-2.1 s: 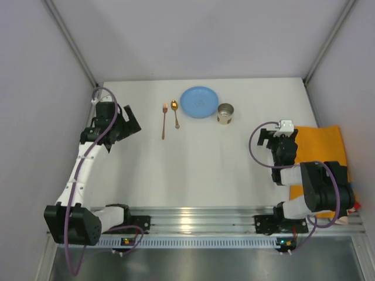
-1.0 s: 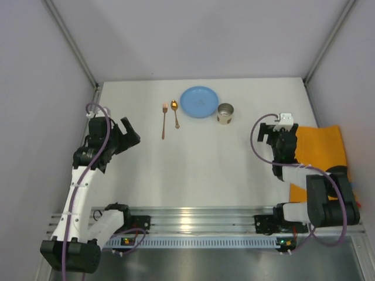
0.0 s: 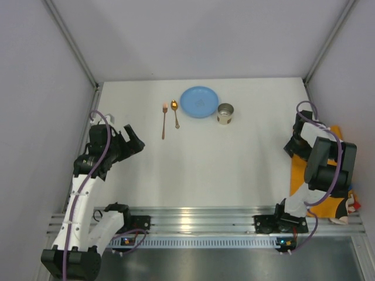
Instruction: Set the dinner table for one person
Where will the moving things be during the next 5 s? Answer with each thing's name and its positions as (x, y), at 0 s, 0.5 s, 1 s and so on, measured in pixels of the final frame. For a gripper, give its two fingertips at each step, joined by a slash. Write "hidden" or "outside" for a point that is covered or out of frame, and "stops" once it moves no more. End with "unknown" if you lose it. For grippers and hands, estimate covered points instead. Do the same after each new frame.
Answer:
orange Mickey Mouse placemat: (323, 171) (321, 171) (304, 173) (269, 174) (224, 170) (219, 170) stops
copper fork: (164, 121) (164, 121) (164, 121) (164, 121) (164, 121) (164, 121) (164, 121) (164, 121) (165, 119) (162, 121) (162, 151)
robot's left gripper: (125, 153)/(143, 144) (125, 153)/(143, 145) (124, 153)/(142, 145) (120, 154)/(139, 146) (115, 155)/(134, 145) (122, 137)/(141, 129) (156, 109)/(169, 108) (161, 117)/(169, 116) (166, 113)/(166, 113) (161, 101)/(161, 101) (160, 157)/(160, 157)
robot's right gripper: (293, 157)/(310, 167) (295, 159)/(295, 159) (259, 157)/(259, 157) (206, 169)/(206, 170) (161, 154)/(161, 154) (153, 153)/(171, 159) (212, 140)/(231, 146) (219, 137)/(237, 143) (226, 134)/(244, 140) (215, 102)/(233, 108) (176, 106)/(193, 110)

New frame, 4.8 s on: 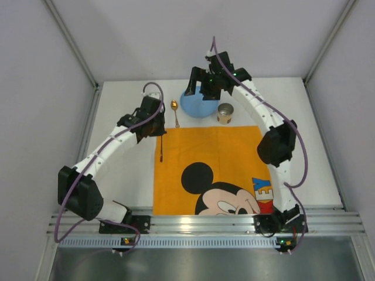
copper fork: (161, 142) (163, 165) (164, 174) stops
gold spoon: (175, 114) (175, 114) (175, 114) (175, 114) (175, 114) (175, 114) (175, 114) (175, 114) (185, 119) (215, 152) (243, 171)
metal cup: (225, 114) (225, 114) (225, 114) (225, 114) (231, 117) (251, 131) (259, 137) stops
robot's left gripper: (162, 132)/(162, 132) (162, 162)/(162, 162) (157, 164)/(170, 163) (165, 119)/(181, 117) (163, 103)/(177, 100) (168, 114)/(181, 112) (170, 114)/(181, 112) (176, 113)/(176, 113) (172, 110)/(172, 110) (215, 152)/(215, 152) (250, 170)/(250, 170)
robot's right gripper: (185, 95)/(202, 99) (177, 109)/(195, 112) (203, 105)/(222, 109) (229, 111)/(245, 116) (236, 114)/(237, 115) (271, 121)/(272, 121) (262, 132)/(276, 138) (266, 125)/(283, 133) (269, 108)/(288, 119) (275, 122)/(294, 134) (280, 134)/(300, 146)

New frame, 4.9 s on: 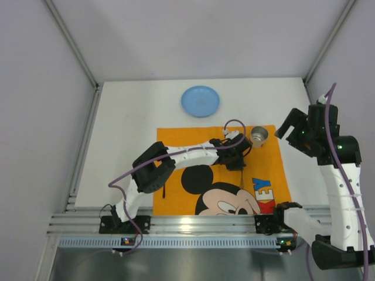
gold spoon: (242, 170) (249, 176) stops
blue plate: (200, 101) (200, 101) (200, 101) (200, 101) (200, 99) (199, 107) (206, 150) (210, 170) stops
robot's left gripper: (242, 168)/(242, 168) (244, 169)/(255, 167) (201, 114)/(213, 108) (176, 108)/(185, 101) (186, 108)/(186, 108) (178, 102)/(179, 102) (184, 165)/(184, 165) (181, 162)/(199, 162) (124, 134)/(145, 130) (118, 148)/(137, 145) (122, 139)/(140, 136)
robot's right gripper: (278, 133)/(298, 144) (280, 138)/(301, 150) (275, 136)/(296, 147) (269, 133)/(289, 143) (269, 134)/(289, 143) (266, 128)/(286, 137) (265, 130)/(285, 140) (266, 134)/(287, 144) (265, 142)/(286, 152) (253, 143)/(274, 144) (245, 148)/(265, 149)

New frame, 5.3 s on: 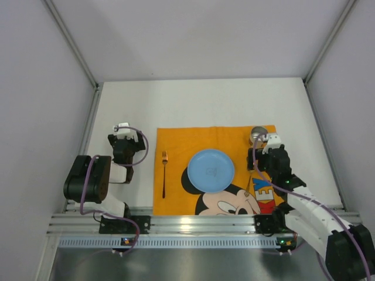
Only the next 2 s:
metal cup: (258, 137) (262, 132) (258, 128) stops
robot's right gripper: (248, 157)/(268, 154) (254, 132)/(273, 129) (260, 132)/(280, 131) stops

